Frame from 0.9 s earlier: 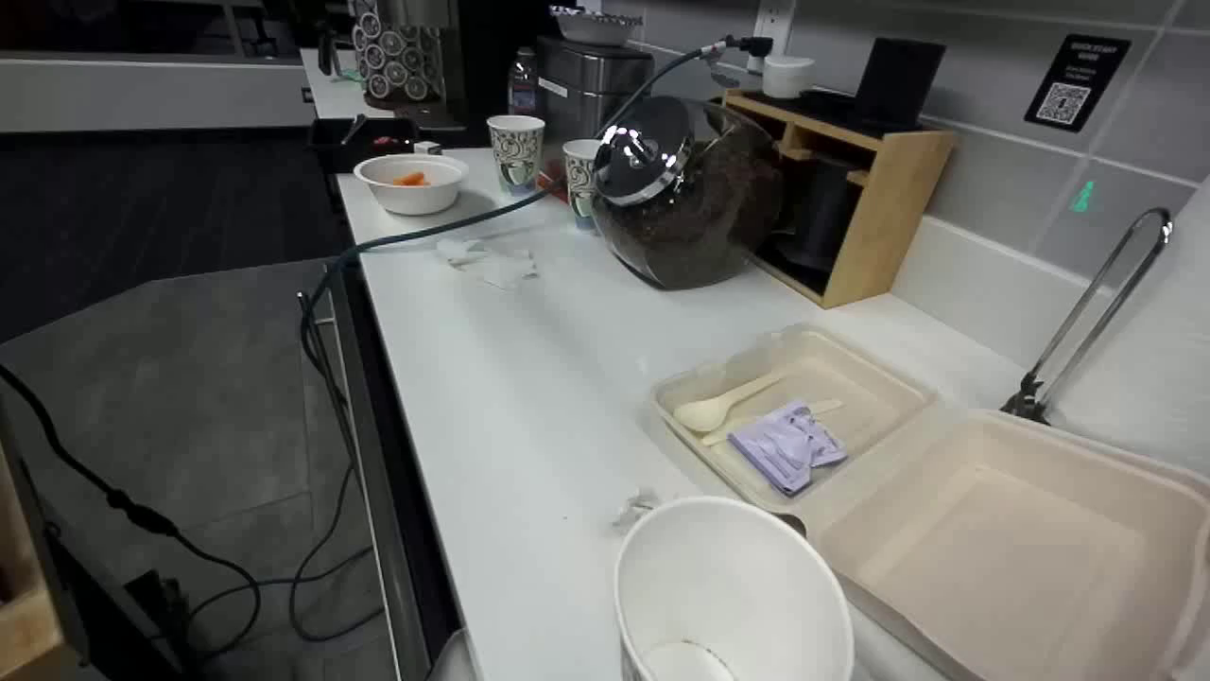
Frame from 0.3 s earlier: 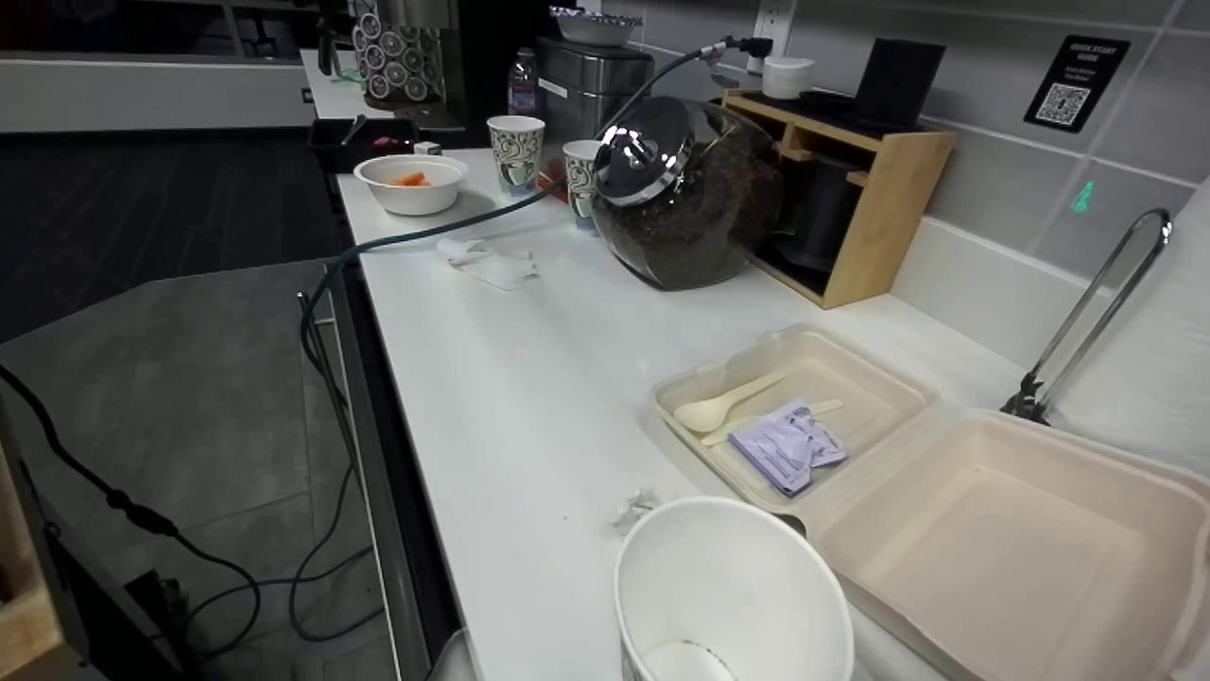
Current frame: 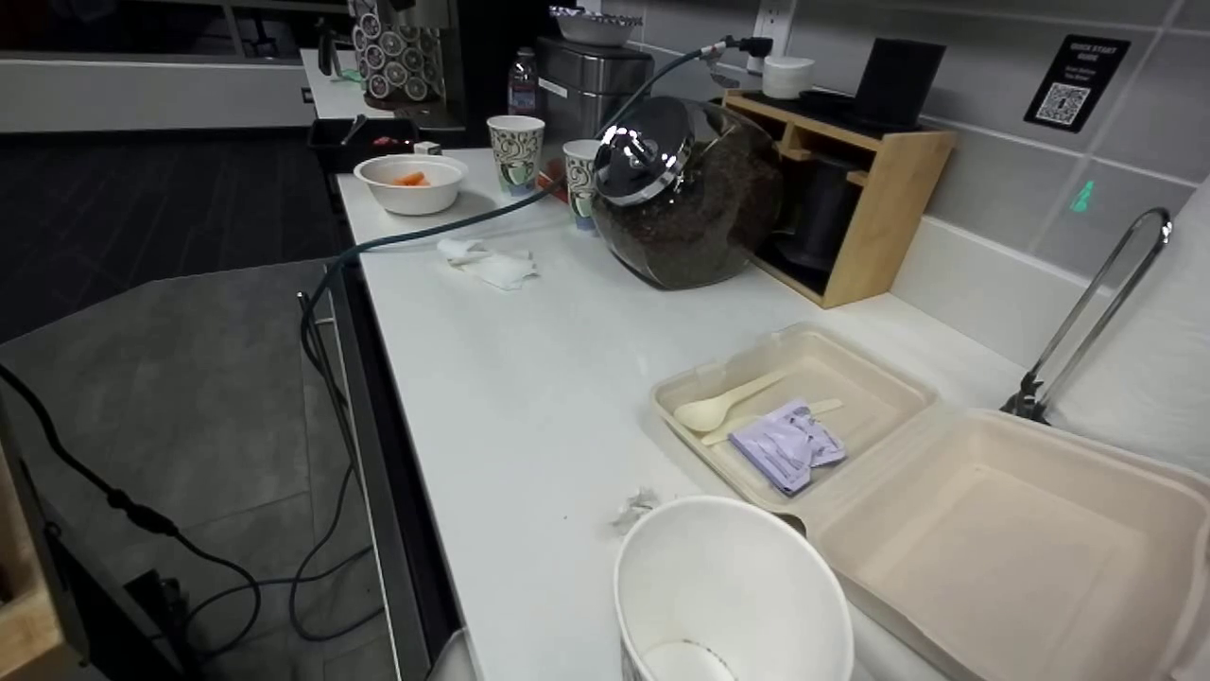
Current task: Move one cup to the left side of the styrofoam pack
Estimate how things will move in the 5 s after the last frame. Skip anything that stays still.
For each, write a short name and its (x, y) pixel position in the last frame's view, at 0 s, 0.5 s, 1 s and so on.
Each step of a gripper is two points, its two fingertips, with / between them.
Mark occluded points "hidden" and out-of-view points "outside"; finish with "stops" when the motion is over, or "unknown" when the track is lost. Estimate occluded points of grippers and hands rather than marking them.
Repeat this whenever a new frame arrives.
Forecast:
patterned paper cup: (516, 153) (516, 153) (516, 153) (516, 153) (518, 155) (517, 135) (476, 105) (424, 75) (454, 96) (546, 121) (602, 177)
gripper: (406, 8)/outside (484, 87)/(472, 71) (531, 139)/(521, 119) (529, 141)/(522, 128) (525, 141)/(523, 137) (524, 130)/(523, 129) (498, 72)/(497, 72) (429, 45)/(429, 44) (430, 71)/(431, 70) (527, 79)/(529, 78) (615, 169)/(617, 167)

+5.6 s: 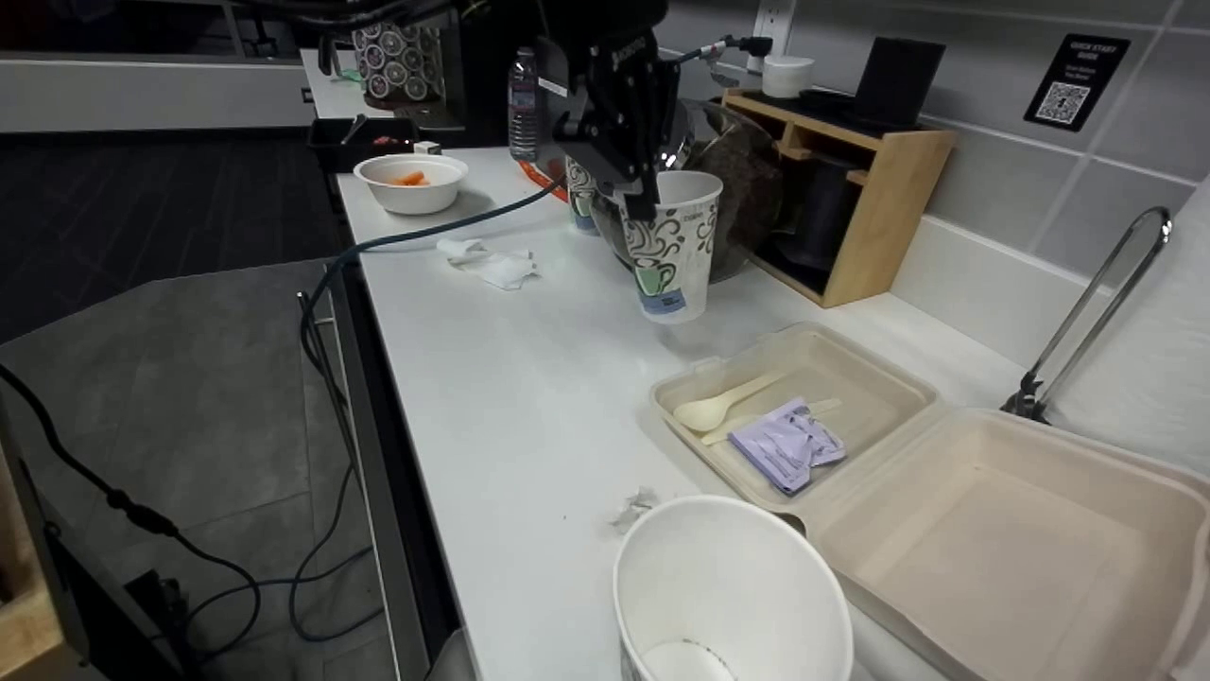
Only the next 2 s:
patterned paper cup: (669, 244) (679, 258) (689, 272) (694, 291) (694, 291)
gripper: (644, 220)/(645, 218) (658, 226)/(659, 225) (676, 241)/(677, 239) (675, 272)/(683, 263) (689, 232)/(715, 198)

